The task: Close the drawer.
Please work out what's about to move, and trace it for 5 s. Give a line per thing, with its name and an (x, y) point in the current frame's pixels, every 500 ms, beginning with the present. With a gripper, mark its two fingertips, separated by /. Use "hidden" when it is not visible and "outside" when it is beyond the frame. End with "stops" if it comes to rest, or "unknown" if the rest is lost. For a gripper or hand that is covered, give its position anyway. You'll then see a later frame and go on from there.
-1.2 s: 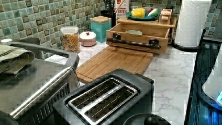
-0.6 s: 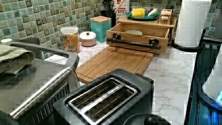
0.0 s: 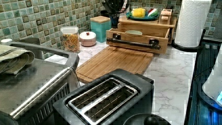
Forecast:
wooden drawer with black handle: (138, 37) (138, 37) (138, 37) (138, 37) (138, 37) (138, 37) (141, 35) (143, 32) (145, 30) stops
black robot gripper: (116, 28)/(114, 27) (114, 34)/(113, 33) (117, 42)/(116, 41) (123, 54)/(121, 53) (127, 57)/(126, 56) (131, 55)/(130, 54) (135, 49)/(134, 48) (136, 44)/(135, 43) (136, 41)/(135, 40) stops

